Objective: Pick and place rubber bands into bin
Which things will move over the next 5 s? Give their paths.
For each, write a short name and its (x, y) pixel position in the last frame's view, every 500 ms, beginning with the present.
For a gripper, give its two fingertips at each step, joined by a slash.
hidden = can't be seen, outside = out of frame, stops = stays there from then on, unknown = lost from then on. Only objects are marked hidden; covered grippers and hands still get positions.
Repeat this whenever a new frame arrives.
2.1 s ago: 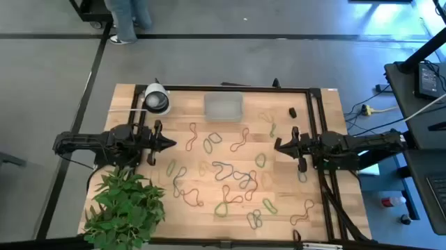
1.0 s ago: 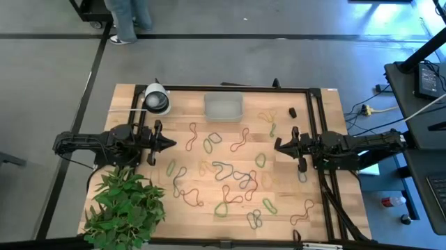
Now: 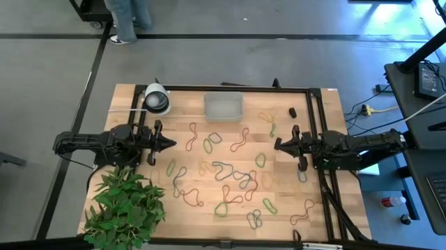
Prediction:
red rubber band: (240, 141) (240, 141) (240, 141) (240, 141) (240, 141) (240, 141) (240, 139) (240, 137) (240, 134) (242, 117) (230, 102)
robot's right gripper: (277, 148)/(277, 147) (279, 145)/(279, 144) (280, 140)/(280, 140) (257, 137)/(257, 137) (240, 145)/(240, 141) (238, 145)/(237, 138) (240, 145)/(240, 140) (240, 145)/(240, 145) (244, 135)/(244, 135) (253, 113)/(253, 113) (232, 92)/(232, 92)

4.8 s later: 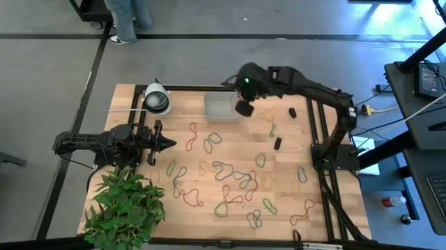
red rubber band: (236, 102) (222, 102) (218, 107) (220, 110) stops
robot's left gripper: (177, 144)/(177, 144) (177, 144)/(177, 144) (177, 144)/(177, 144) (177, 144)/(177, 144) (177, 144)/(177, 144) (177, 144)/(177, 144) (175, 142)/(175, 142) (179, 132)/(179, 132) (185, 131)/(186, 132) (170, 140)/(175, 145) (167, 143)/(172, 147)
robot's right gripper: (240, 92)/(240, 92) (226, 99)/(226, 99) (223, 108)/(224, 107) (227, 109)/(229, 105) (232, 109)/(232, 109) (251, 151)/(251, 150) (262, 165)/(262, 165) (256, 158)/(256, 158) (259, 164)/(259, 164) stops

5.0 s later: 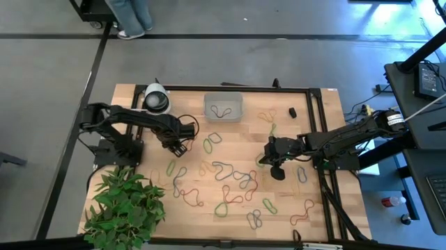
small black band: (167, 144) (169, 145) (170, 147) (179, 144) hidden hidden hidden hidden hidden (226, 110) (226, 110)
robot's left gripper: (167, 143)/(172, 147) (170, 146)/(173, 149) (173, 148)/(173, 148) (182, 143)/(182, 143) (203, 123)/(203, 123) (226, 105)/(226, 105) (227, 110)/(227, 111) (226, 104)/(227, 110) (217, 104)/(220, 110) (206, 142)/(206, 142) (190, 148)/(190, 148)

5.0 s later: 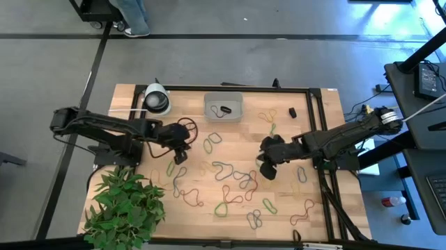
robot's left gripper: (190, 148)/(190, 148) (183, 147)/(183, 147) (181, 147)/(181, 147) (180, 149)/(180, 149) (180, 149)/(180, 149) (180, 148)/(180, 148) (180, 142)/(180, 142) stops
robot's right gripper: (259, 160)/(259, 160) (270, 176)/(271, 175) (262, 184)/(266, 181) (265, 182)/(266, 182) (271, 176)/(271, 175) (251, 145)/(251, 145) (223, 101)/(223, 101) (220, 109)/(220, 109) (219, 111)/(220, 110) (219, 109)/(223, 106) (219, 109)/(220, 109)

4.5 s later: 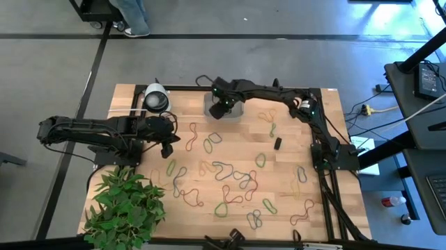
robot's left gripper: (180, 139)/(180, 139) (180, 140)/(180, 140) (180, 142)/(180, 142) (180, 144)/(180, 144) (175, 153)/(176, 155) (170, 163)/(173, 166) (170, 167)/(172, 169) (177, 162)/(177, 162) (194, 139)/(194, 139) (220, 105)/(220, 105) (225, 104)/(225, 104)
robot's right gripper: (219, 109)/(223, 106) (219, 109)/(220, 109) (230, 132)/(230, 132) (256, 157)/(256, 157) (270, 164)/(270, 163) (272, 166)/(272, 166) (272, 166)/(272, 166) (272, 166)/(272, 166) (272, 166)/(272, 166) stops

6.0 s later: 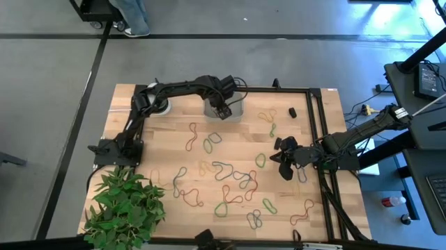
robot's left gripper: (220, 105)/(223, 110) (225, 109)/(226, 110) (211, 135)/(211, 135) (193, 141)/(193, 141) (191, 142)/(191, 142) stops
robot's right gripper: (270, 159)/(270, 159) (270, 159)/(270, 159) (271, 159)/(271, 159) (288, 164)/(288, 164) (298, 176)/(299, 176) (299, 179)/(303, 177) (299, 180)/(303, 177) (300, 181)/(300, 180) (297, 177)/(297, 177) (287, 175)/(287, 175) (263, 145)/(263, 145)

